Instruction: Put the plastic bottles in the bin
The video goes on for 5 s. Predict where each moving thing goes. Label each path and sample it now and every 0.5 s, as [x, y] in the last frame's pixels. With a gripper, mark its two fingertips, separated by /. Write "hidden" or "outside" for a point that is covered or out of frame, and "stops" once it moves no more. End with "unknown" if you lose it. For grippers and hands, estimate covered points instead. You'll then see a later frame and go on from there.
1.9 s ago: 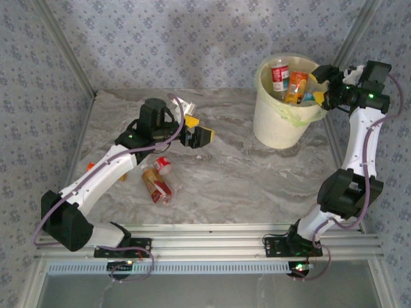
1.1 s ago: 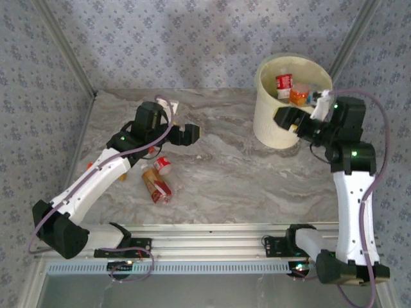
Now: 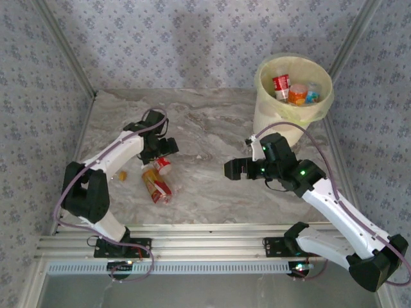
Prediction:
clear cola bottle with red label and red cap: [166, 170] [167, 170] [178, 165] [189, 160] [201, 156] [210, 155] [214, 154] [224, 152] [237, 138] [256, 107] [275, 75]
robot's left gripper: [153, 159]/[173, 151] [155, 164]/[173, 156] [160, 165]/[177, 159] [176, 158]/[187, 153] [197, 153]/[206, 148] [205, 154]/[214, 148] [205, 154]/[215, 147] [204, 146]/[221, 135] [205, 122]/[221, 123] [199, 125]/[215, 137] [199, 125]/[216, 138]
robot's right gripper: [225, 169]/[245, 166] [227, 168]/[247, 167] [227, 168]/[247, 166] [222, 173]/[241, 173] [209, 168]/[224, 170] [206, 169]/[219, 171] [208, 169]/[218, 171] [213, 168]/[222, 170] [237, 164]/[248, 165] [263, 118]/[276, 119] [278, 87]/[292, 89]

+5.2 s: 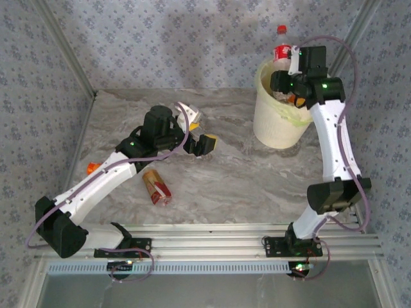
clear cola bottle with red label and red cap: [283, 63] [280, 71] [279, 75] stops
robot's left gripper: [199, 125]/[216, 139] [200, 127]/[217, 140] [200, 128]/[217, 141] [198, 126]/[216, 139] [180, 127]/[201, 134] [144, 161]/[168, 156] [138, 191]/[160, 182] [145, 193]/[165, 182] [153, 190]/[170, 180] [155, 188]/[172, 179] [153, 182]/[169, 172]
robot's right gripper: [276, 81]/[289, 81] [274, 82]/[288, 81] [274, 78]/[295, 77] [260, 105]/[282, 105] [238, 156]/[258, 154] [230, 172]/[248, 169] [218, 175]/[237, 172] [213, 176]/[232, 172] [207, 176]/[226, 172] stops

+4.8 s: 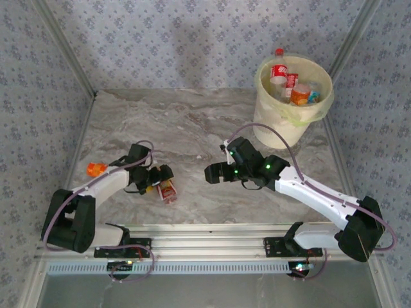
tea bottle with gold and red label: [164, 184] [164, 182] [174, 176] [182, 170] [190, 163] [209, 146] [243, 115] [278, 84] [298, 69] [314, 67] [322, 70]
robot's left gripper: [153, 187]/[170, 177] [157, 177]/[169, 169] [168, 171]/[177, 164] [181, 160]/[188, 152] [186, 158]/[191, 149] [194, 143]/[202, 129] [201, 111]/[211, 112] [194, 124]/[206, 133] [195, 126]/[208, 137] stops
robot's right gripper: [208, 174]/[228, 171] [208, 174]/[228, 170] [202, 177]/[221, 177] [186, 174]/[201, 178] [186, 173]/[198, 177] [207, 162]/[218, 165] [252, 136]/[266, 138] [280, 99]/[296, 102] [283, 85]/[300, 87] [310, 80]/[327, 84] [314, 85]/[332, 87]

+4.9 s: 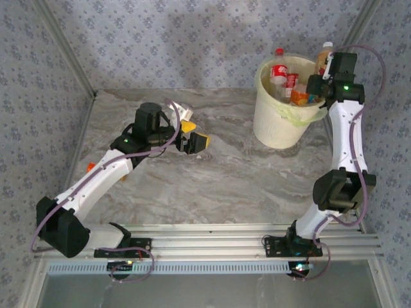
tea bottle with gold and red label: [324, 69] [311, 78] stops
robot's left gripper: [196, 127]/[209, 139] [196, 128]/[209, 139] [195, 127]/[209, 138] [178, 123]/[198, 130] [125, 143]/[148, 133] [100, 171]/[115, 153] [91, 177]/[101, 159] [90, 176]/[98, 160] [90, 175]/[98, 159] [94, 177]/[102, 163] [98, 181]/[104, 169]
robot's right gripper: [315, 85]/[333, 87] [303, 86]/[327, 89] [310, 79]/[335, 85] [272, 117]/[292, 123] [229, 161]/[244, 159] [206, 177]/[222, 171] [202, 177]/[220, 171] [200, 179]/[217, 172] stops

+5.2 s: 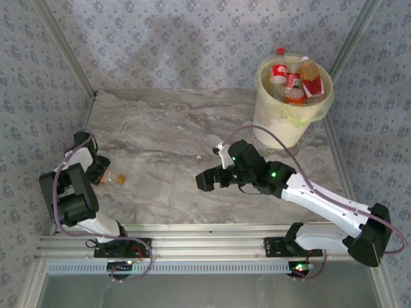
small bottle with orange label and yellow cap: [105, 176] [118, 165] [158, 153] [168, 151] [177, 150] [180, 151] [182, 152] [187, 152] [205, 144] [251, 112] [291, 84]
robot's left gripper: [98, 180]/[104, 169] [110, 168]/[117, 157] [152, 155]/[161, 146] [168, 149]/[176, 141] [173, 149]/[181, 140] [174, 148]/[182, 139] [178, 151]/[186, 142] [181, 151]/[188, 142] [187, 146]/[199, 131] [190, 132]/[202, 128] [186, 139]/[197, 140]
robot's right gripper: [197, 180]/[215, 173] [199, 176]/[217, 170] [191, 171]/[207, 167] [187, 169]/[202, 167] [182, 167]/[197, 166] [181, 168]/[194, 167] [182, 167]/[196, 165] [185, 167]/[193, 167] [200, 164]/[208, 163] [245, 142]/[253, 142] [281, 100]/[290, 104]

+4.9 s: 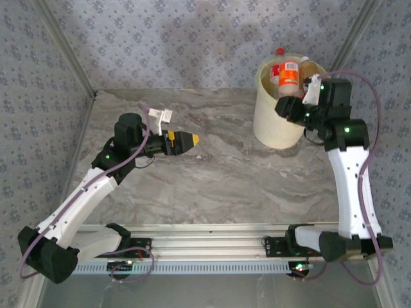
small bottle with orange label and yellow cap: [288, 87] [300, 72] [294, 75] [288, 78] stops
robot's left gripper: [186, 137]/[198, 138] [183, 145]/[195, 147] [183, 147]/[195, 148] [182, 147]/[195, 147] [176, 145]/[190, 148] [153, 140]/[174, 146] [125, 147]/[151, 150] [118, 165]/[144, 166] [123, 161]/[148, 162] [112, 158]/[135, 154] [115, 151]/[137, 149]
robot's right gripper: [278, 105]/[287, 108] [290, 85]/[297, 91] [284, 85]/[291, 92] [285, 82]/[294, 92] [298, 81]/[309, 89] [281, 108]/[307, 111] [282, 140]/[307, 143] [288, 146]/[312, 153] [289, 151]/[313, 158] stops

